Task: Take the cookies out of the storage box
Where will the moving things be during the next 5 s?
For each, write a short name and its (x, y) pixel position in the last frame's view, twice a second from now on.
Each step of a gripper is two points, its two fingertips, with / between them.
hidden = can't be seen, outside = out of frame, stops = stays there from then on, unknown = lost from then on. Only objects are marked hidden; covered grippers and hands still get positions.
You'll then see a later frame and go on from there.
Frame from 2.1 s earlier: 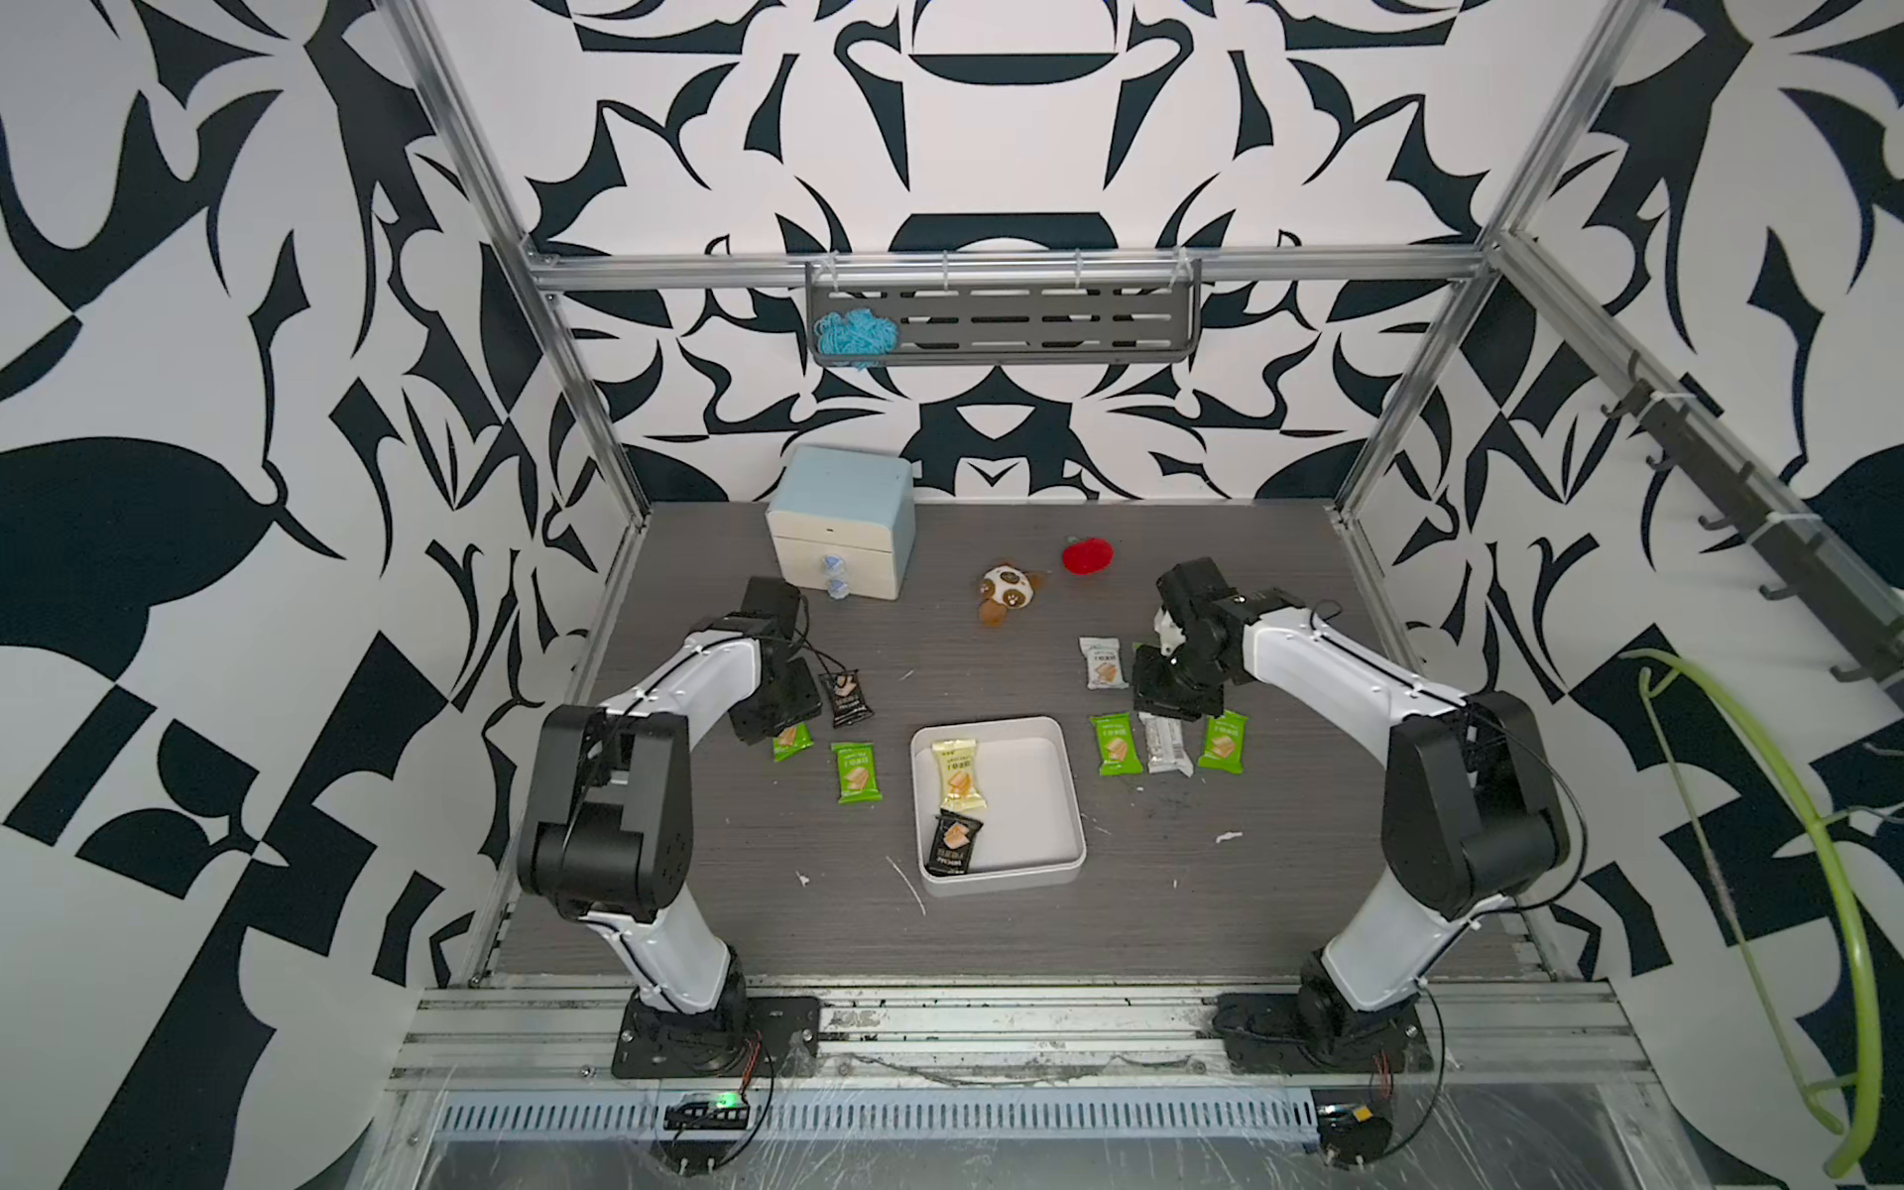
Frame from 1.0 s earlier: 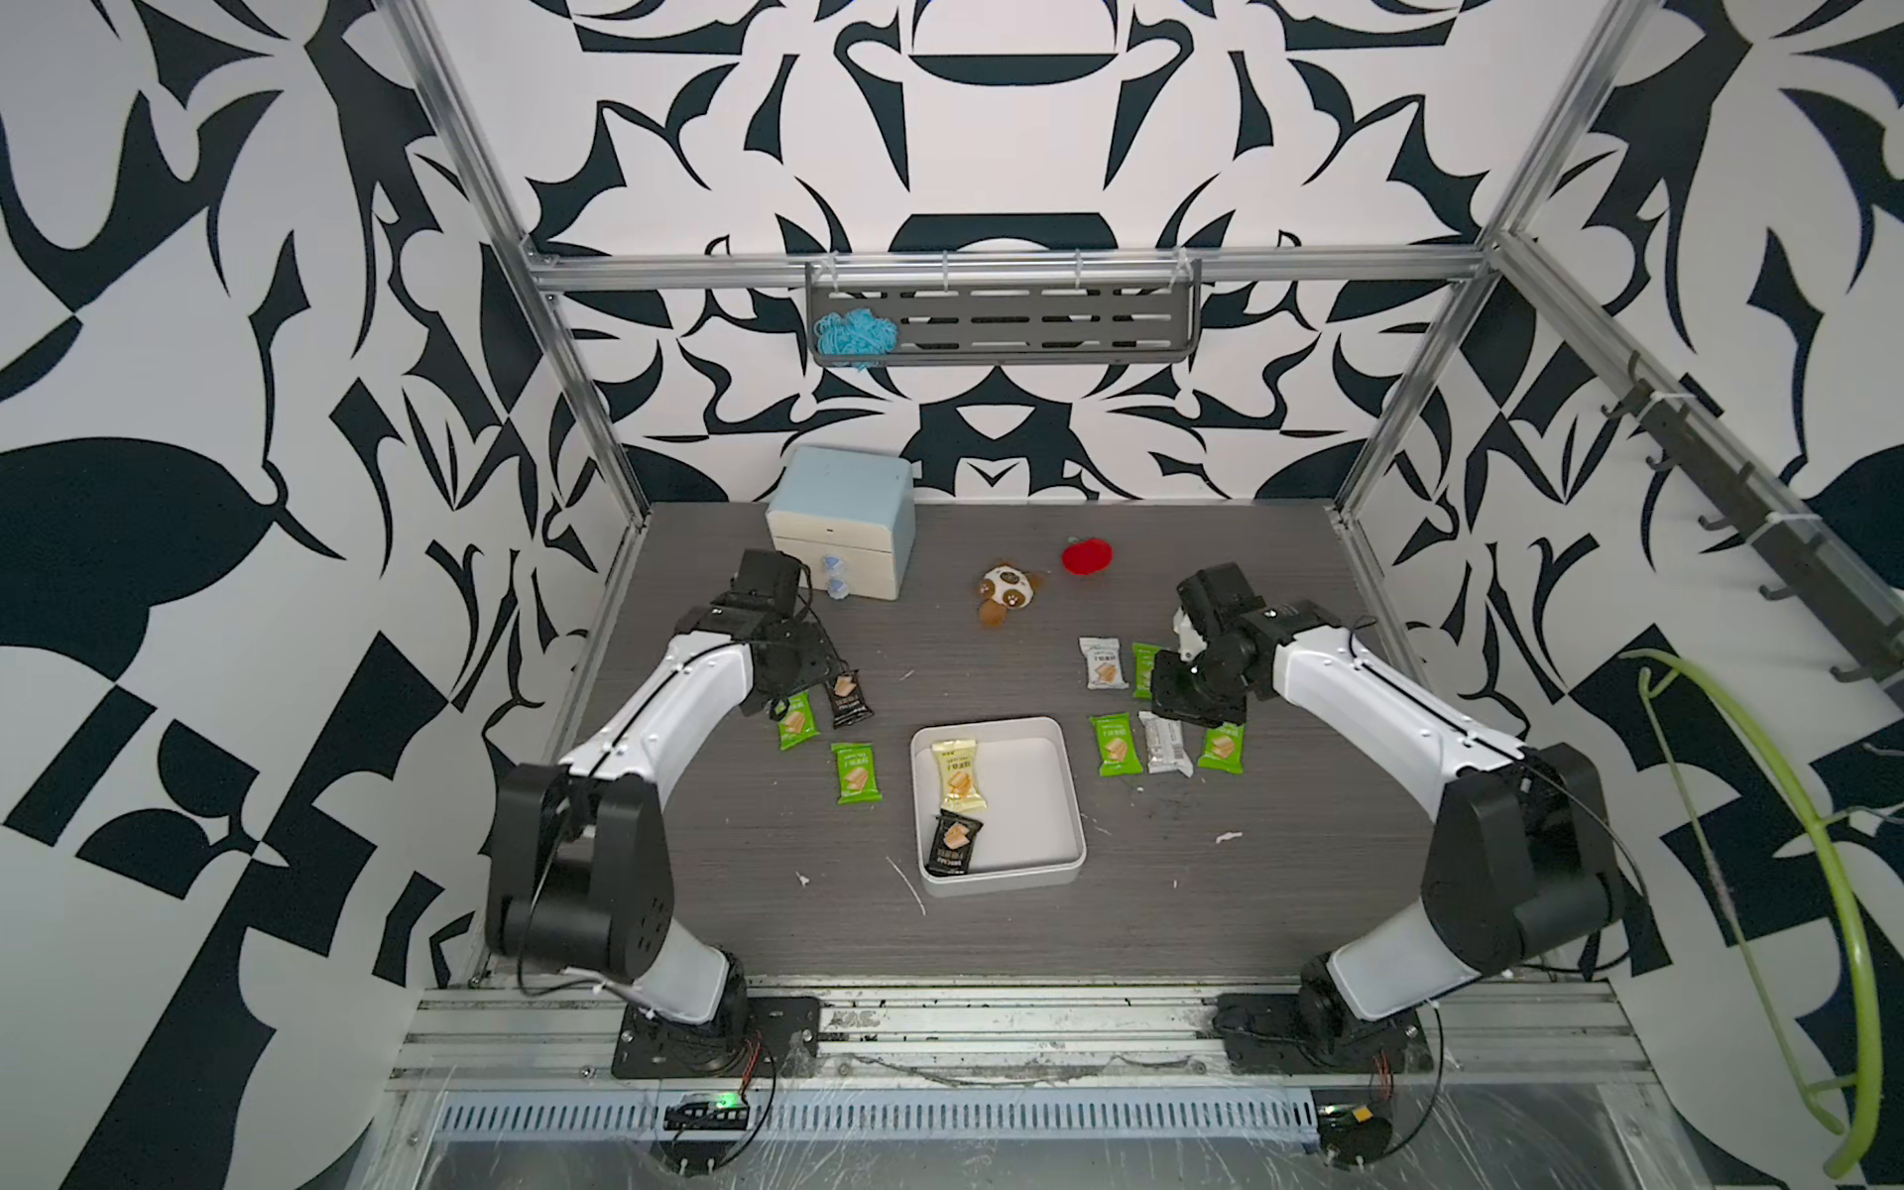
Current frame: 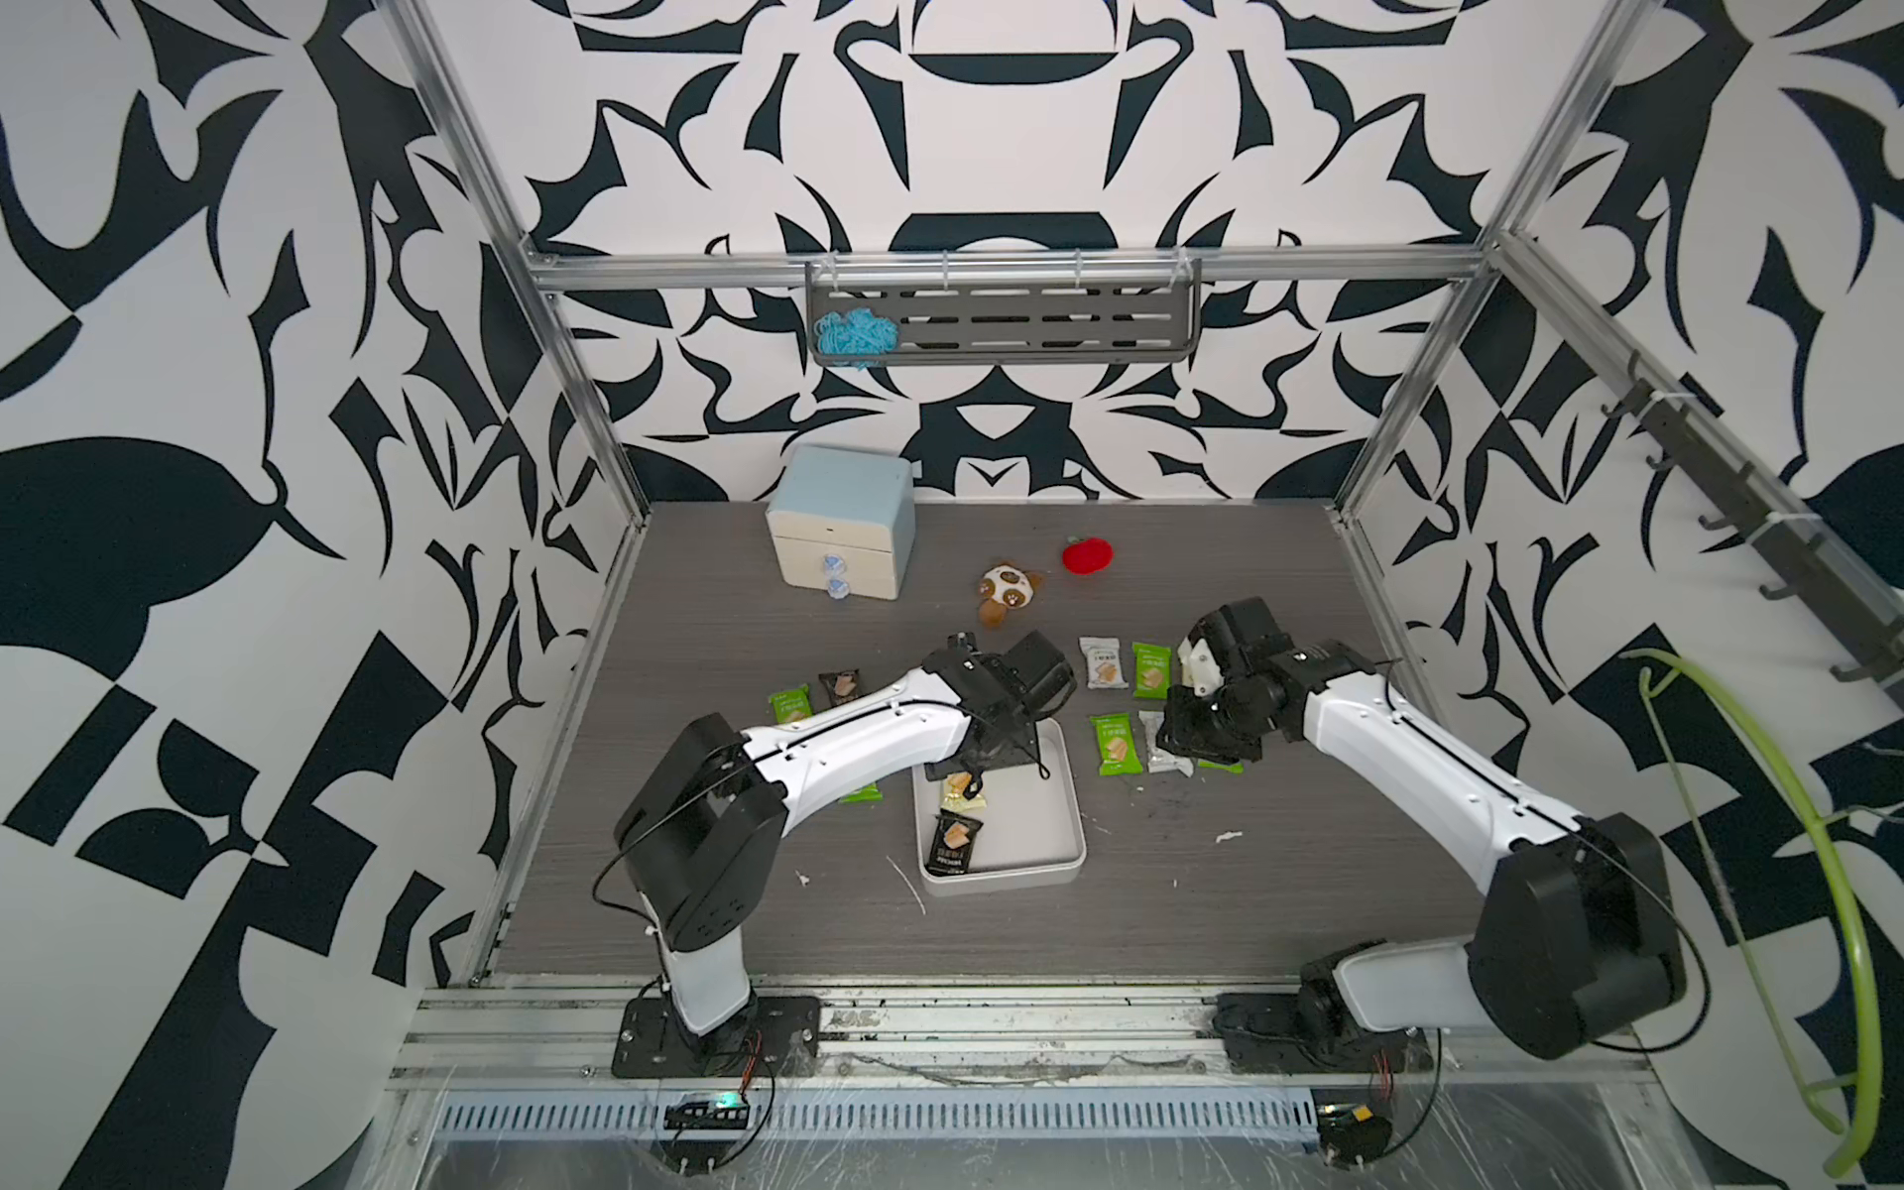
yellow cookie packet: (961, 785) (961, 788) (961, 791) (964, 794) (975, 792) (998, 789) (940, 795) (839, 818) (801, 825) (789, 813) hidden
robot's left gripper: (947, 755)/(1010, 744) (942, 775)/(998, 763) (935, 779)/(986, 767) (940, 778)/(980, 770) (955, 772)/(988, 765) (982, 769)/(1016, 761) (929, 767)/(964, 756) (802, 804)/(837, 786) (775, 823)/(810, 805) (783, 802)/(821, 780) (842, 790)/(897, 763)

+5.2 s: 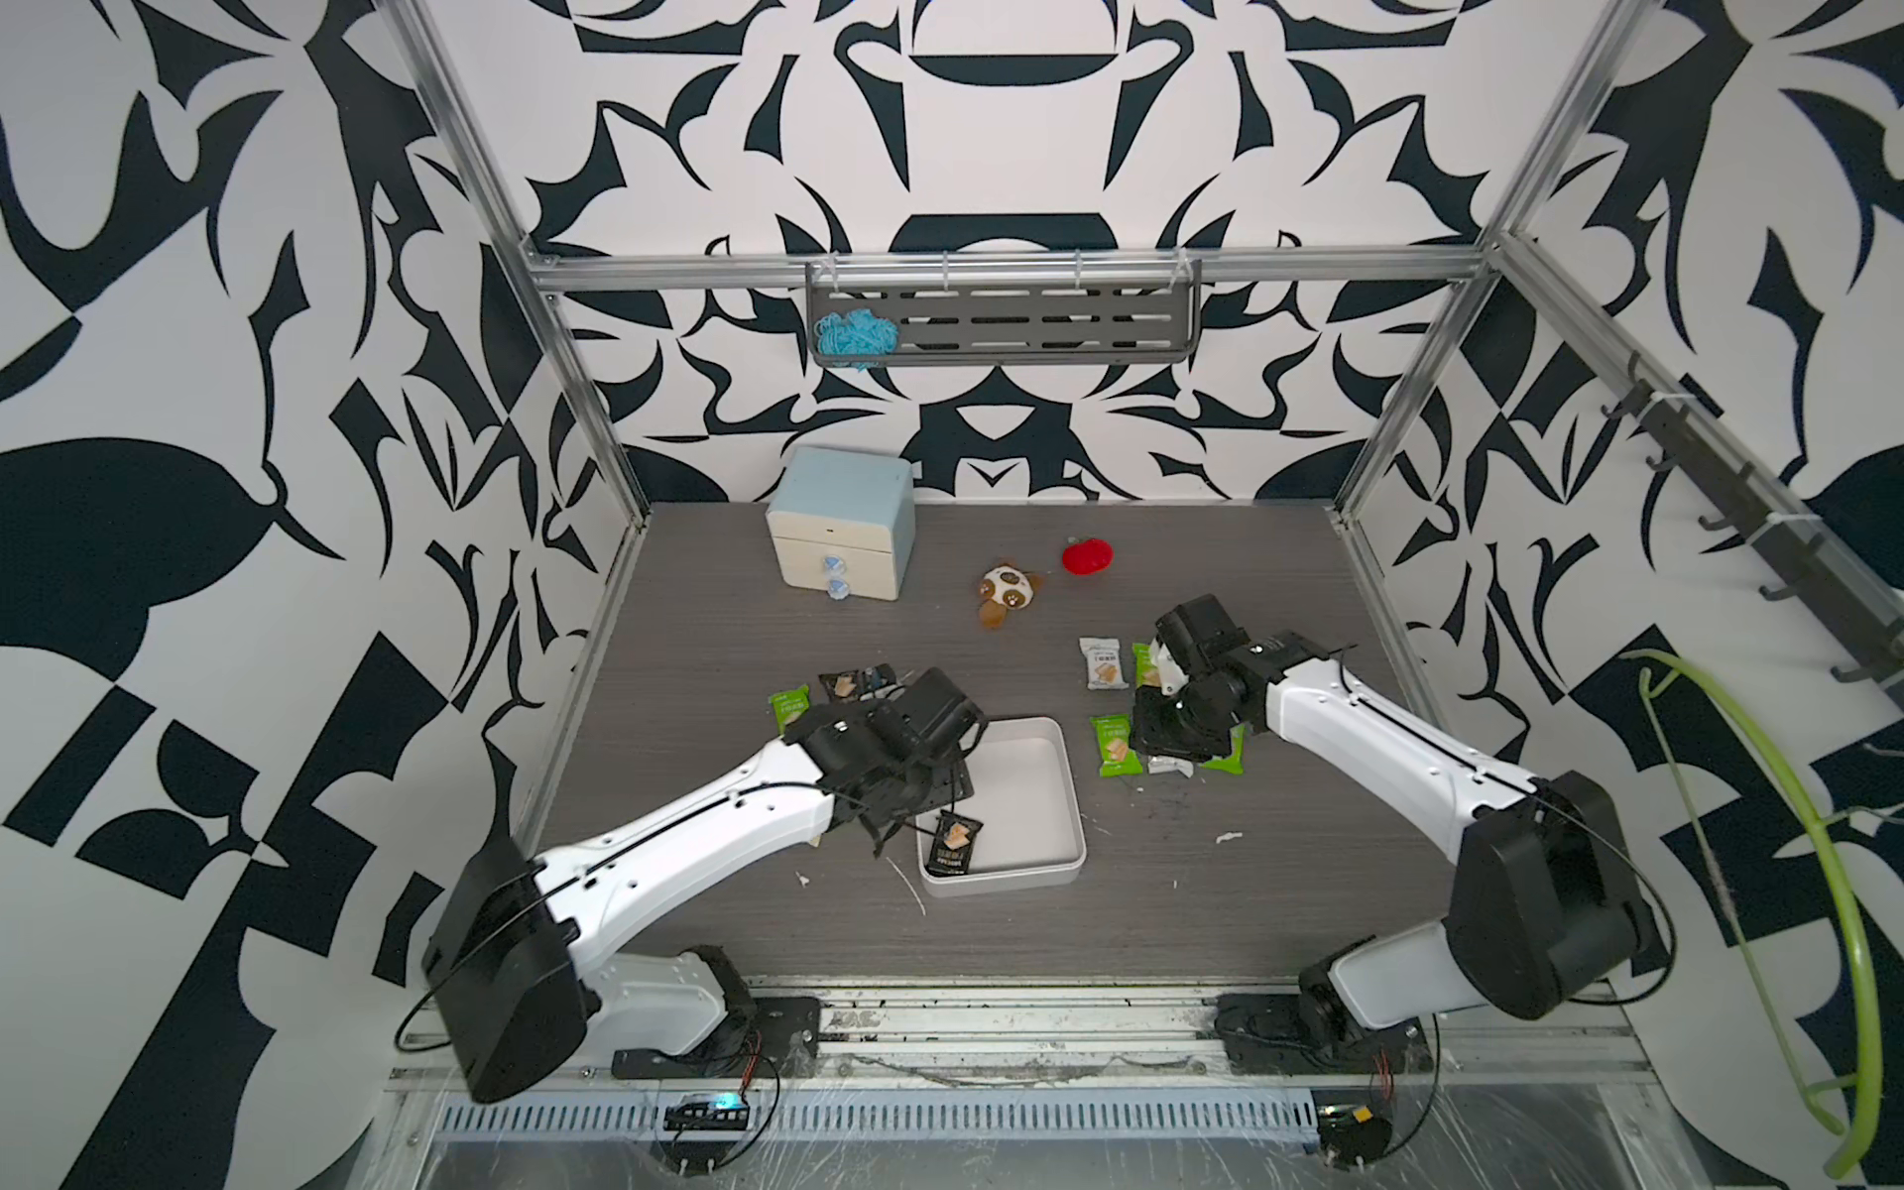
black packet with cookie picture: (952, 842) (952, 842) (949, 845) (956, 846) (963, 847) (970, 848) (970, 848) (979, 828) (950, 755) (908, 693) (895, 677)
robot's left gripper: (898, 793)/(956, 774) (944, 799)/(1004, 792) (937, 820)/(997, 824) (932, 837)/(991, 843) (935, 843)/(992, 850) (956, 829)/(1005, 834) (954, 837)/(992, 842) (968, 813)/(1007, 816) (941, 747)/(980, 746) (874, 669)/(910, 663) (882, 671)/(915, 666)

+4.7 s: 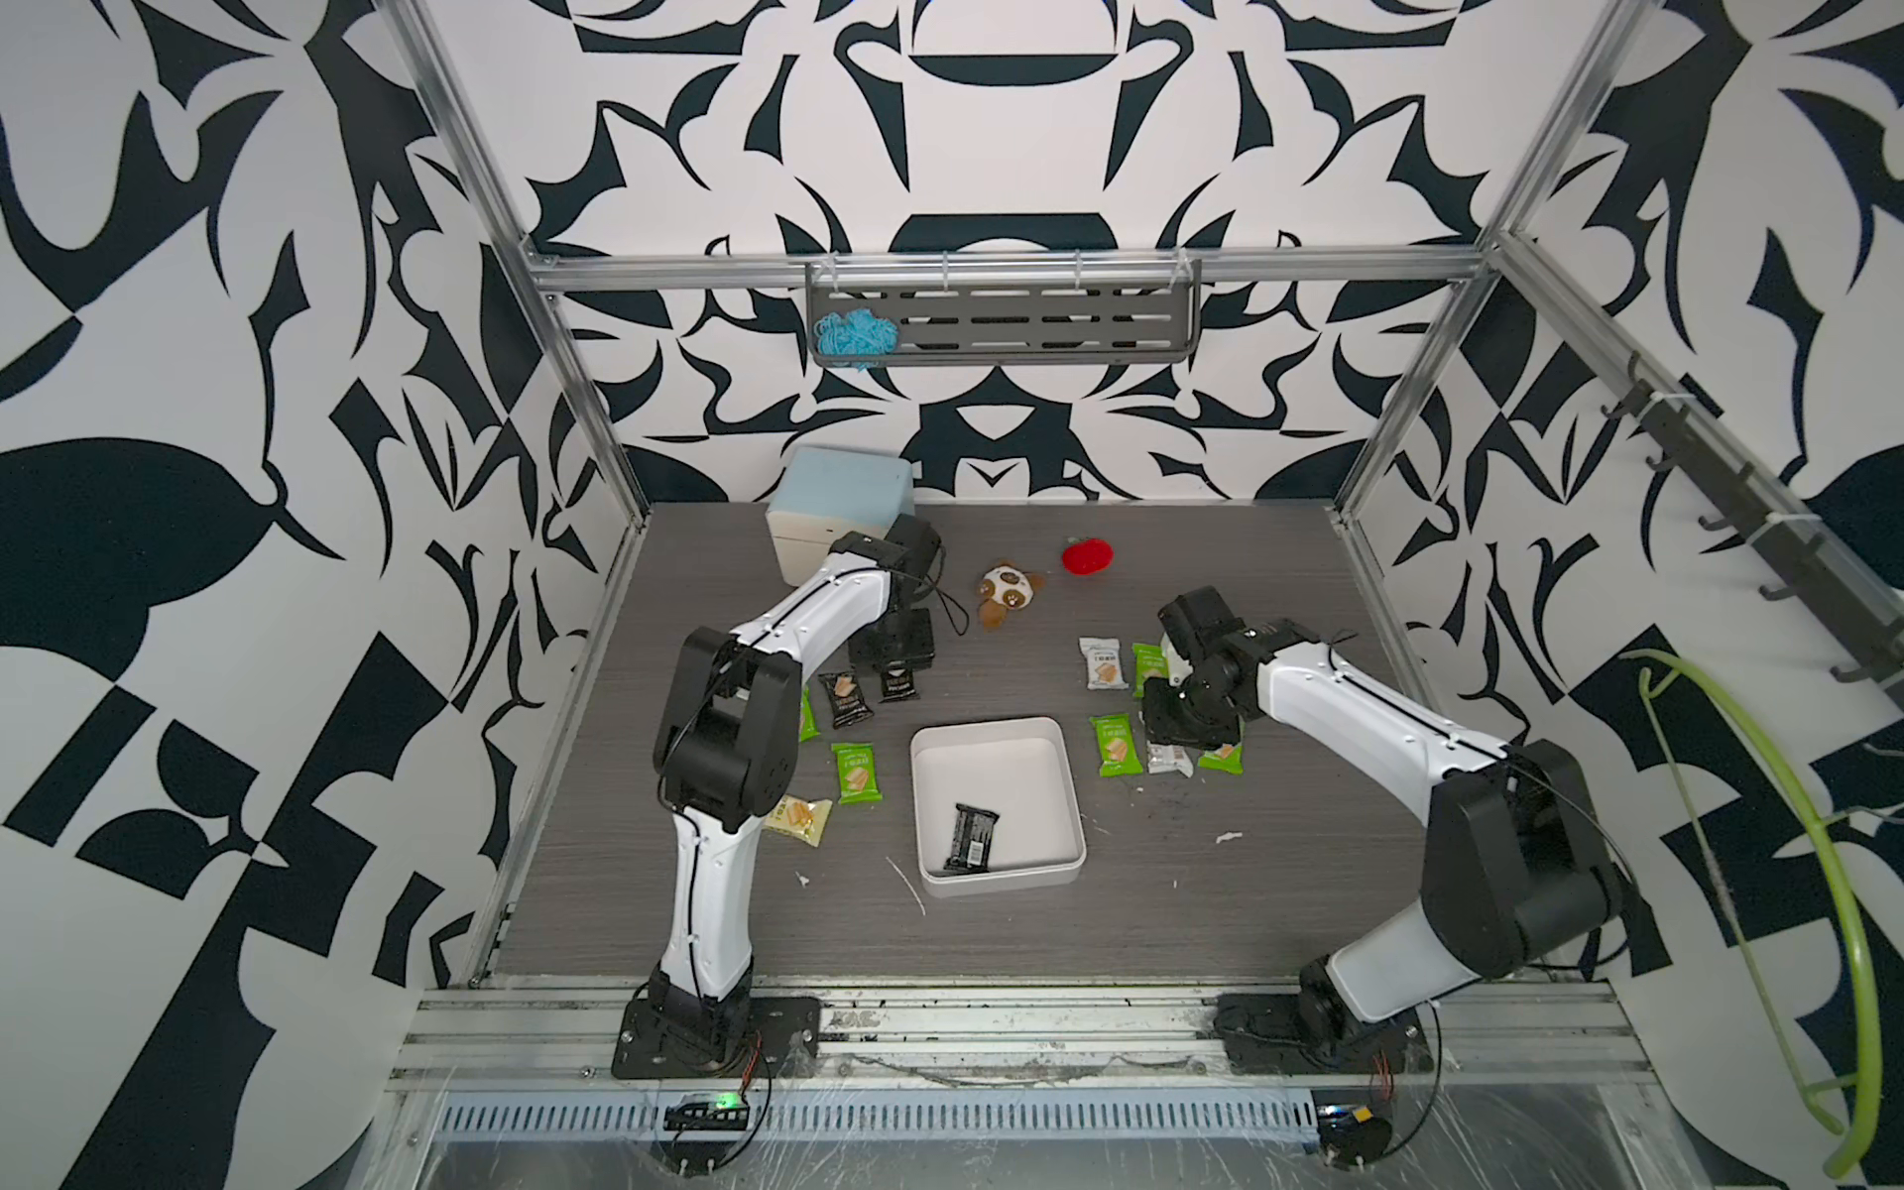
black cookie packet with grey print: (970, 839) (970, 839) (970, 839) (970, 839) (970, 839) (970, 844) (975, 845) (982, 845) (1003, 818) (915, 756) (801, 741)
robot's left gripper: (880, 671)/(915, 667) (880, 671)/(916, 666) (874, 665)/(923, 657) (954, 754)/(1013, 754) (971, 804)/(1035, 810) (956, 828)/(1018, 839) (949, 833)/(1005, 842) (970, 827)/(1008, 833) (988, 798)/(1027, 803) (923, 731)/(962, 724) (768, 731)/(804, 712)

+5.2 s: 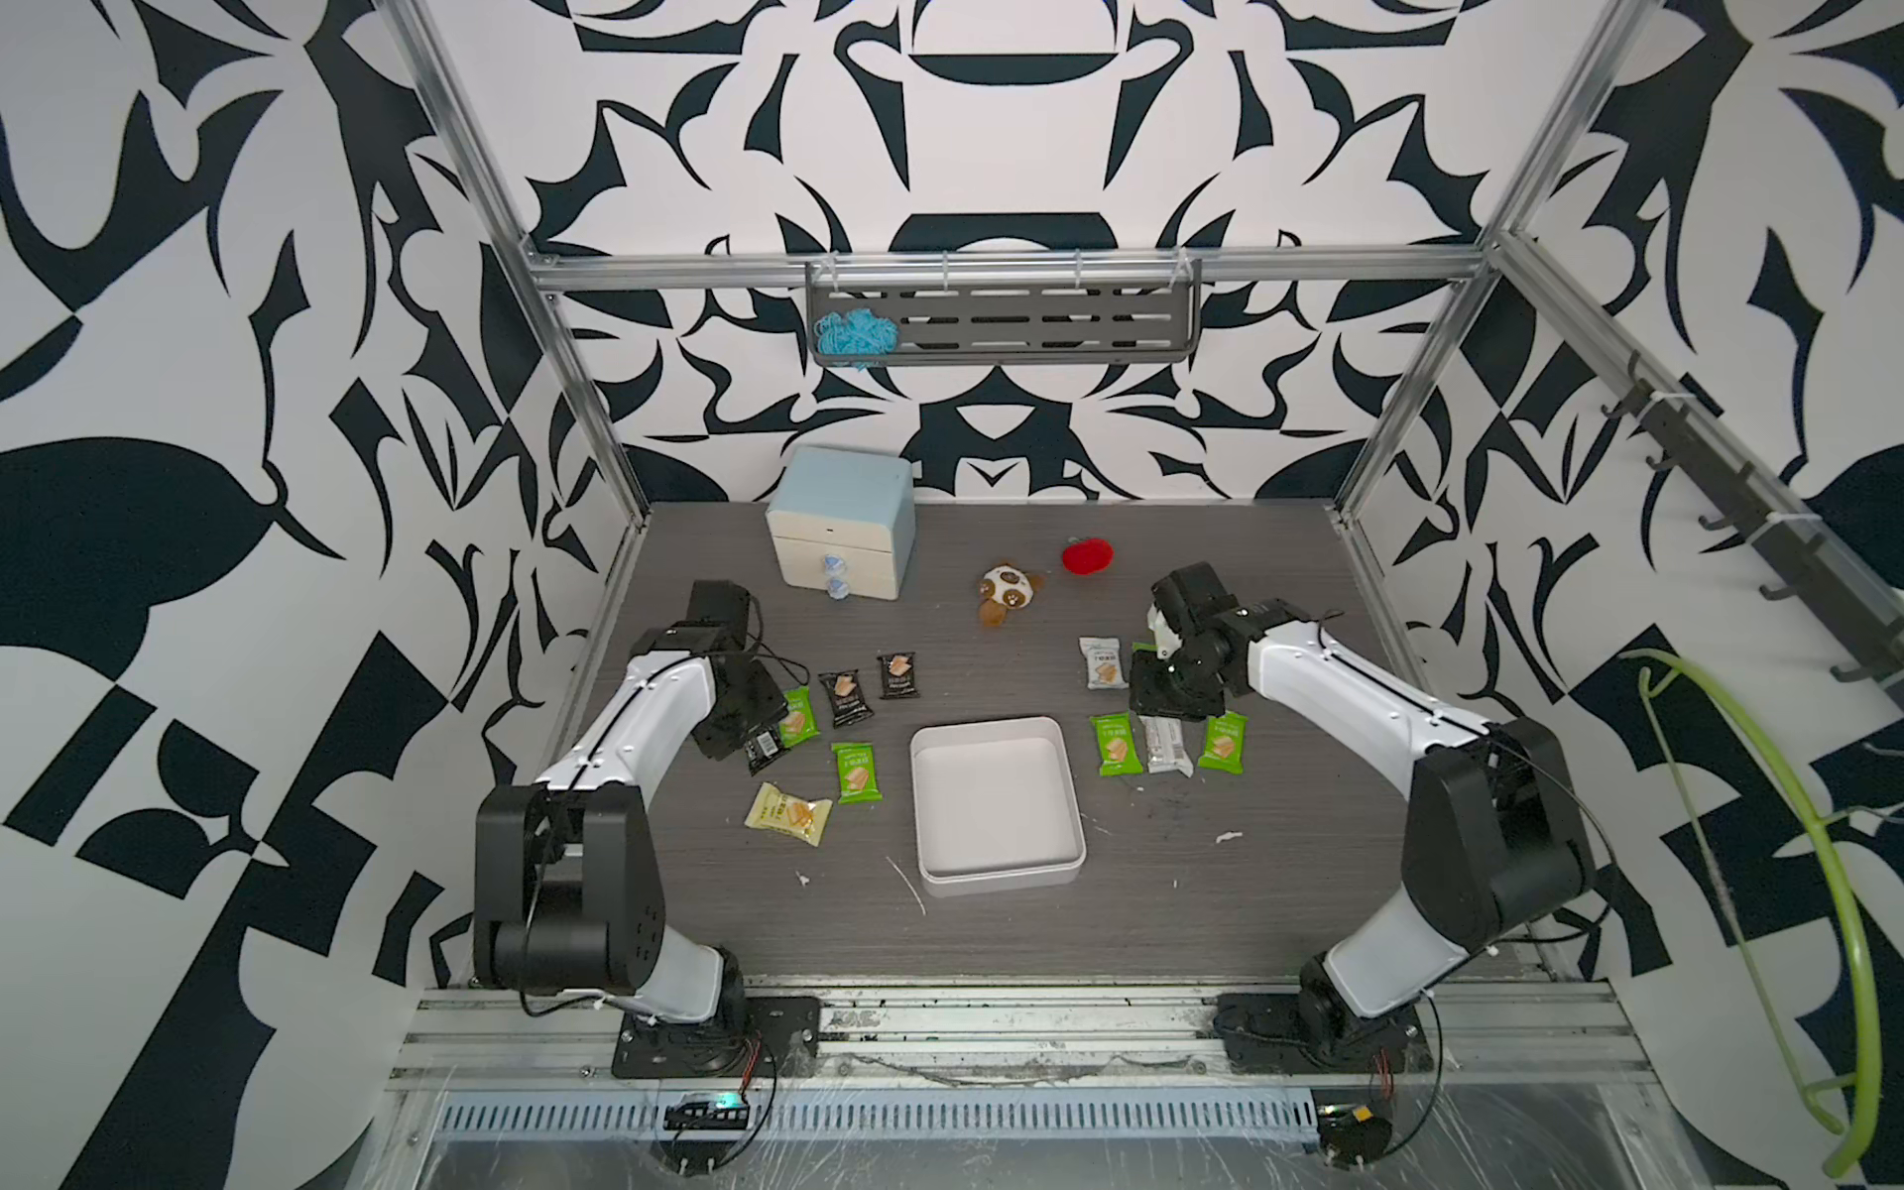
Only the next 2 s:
robot's left gripper: (740, 740)/(773, 717) (711, 752)/(742, 730) (705, 743)/(752, 713) (683, 689)/(737, 666) (722, 698)/(794, 687)
robot's right gripper: (1130, 701)/(1153, 704) (1178, 665)/(1203, 669) (1264, 694)/(1292, 700) (1238, 702)/(1306, 714) (1232, 688)/(1308, 699)

